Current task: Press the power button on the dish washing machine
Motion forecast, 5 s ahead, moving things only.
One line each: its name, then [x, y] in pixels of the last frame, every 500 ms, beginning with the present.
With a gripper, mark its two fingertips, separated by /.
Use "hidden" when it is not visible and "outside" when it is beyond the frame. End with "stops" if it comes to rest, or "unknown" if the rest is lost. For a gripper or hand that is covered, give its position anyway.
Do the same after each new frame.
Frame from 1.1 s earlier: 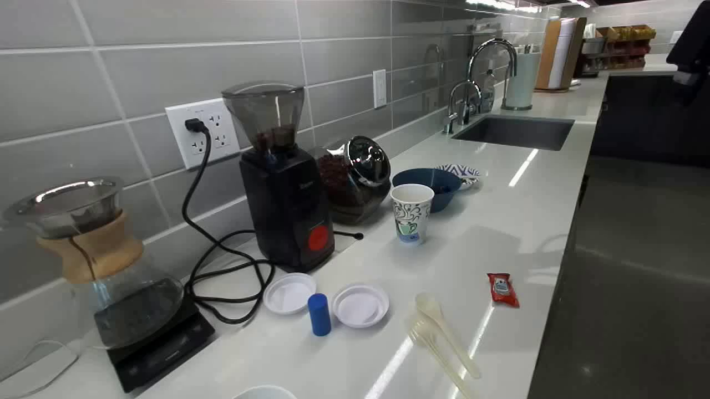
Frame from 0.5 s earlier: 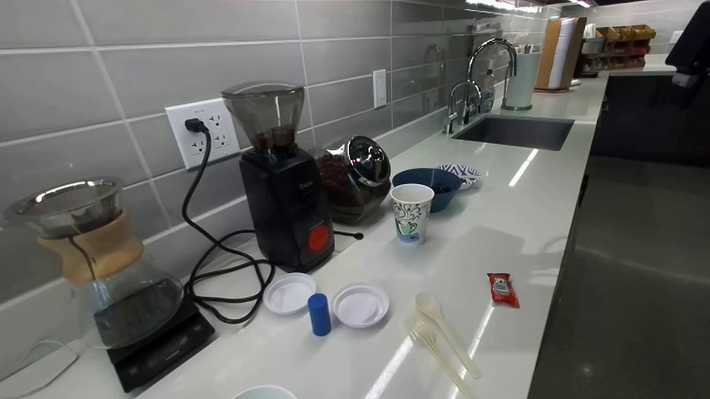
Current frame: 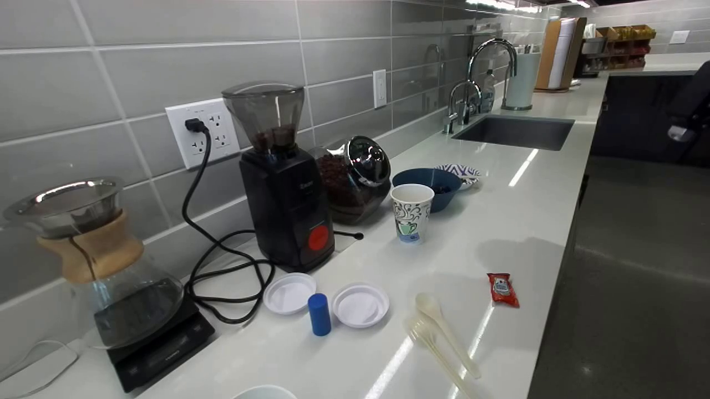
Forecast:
gripper: outside/[671, 165] outside/[668, 221] outside/[669, 269] outside/[667, 269] [682, 294]/[645, 270] [639, 308]/[626, 296] [603, 300]/[603, 300] [585, 296]/[584, 296] [576, 293]/[576, 292] [569, 293]/[569, 293] [569, 293]/[569, 293]

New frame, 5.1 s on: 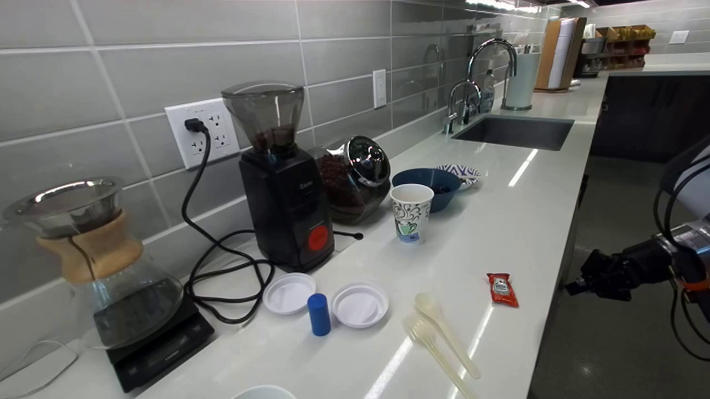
gripper: [568, 293]/[568, 292] [568, 293]/[568, 292] [569, 293]/[569, 293] [590, 296]/[589, 295] [653, 289]/[653, 289] [688, 246]/[688, 246] outside/[705, 224] outside/[693, 229] stops

